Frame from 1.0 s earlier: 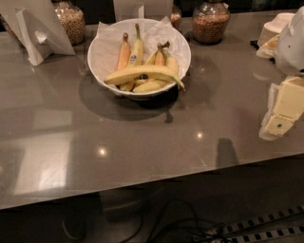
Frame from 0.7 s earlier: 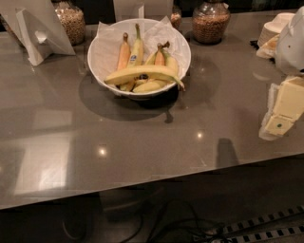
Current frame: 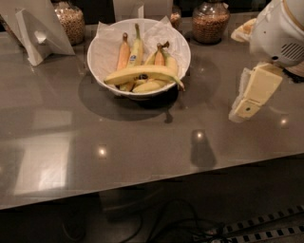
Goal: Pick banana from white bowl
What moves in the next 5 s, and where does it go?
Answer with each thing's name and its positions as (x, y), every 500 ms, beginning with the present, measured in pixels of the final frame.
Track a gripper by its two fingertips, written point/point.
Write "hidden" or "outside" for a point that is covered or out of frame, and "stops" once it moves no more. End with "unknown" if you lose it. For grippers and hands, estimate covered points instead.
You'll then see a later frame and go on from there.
robot gripper: (235, 119)/(233, 36) (203, 102)/(204, 24) (176, 88)/(177, 14) (157, 80)/(158, 17) (147, 75)/(148, 30) (143, 73)/(143, 42) (142, 77)/(142, 46) (141, 79)/(142, 49) (142, 82)/(143, 52) (142, 82)/(144, 59) (145, 80)/(147, 63)

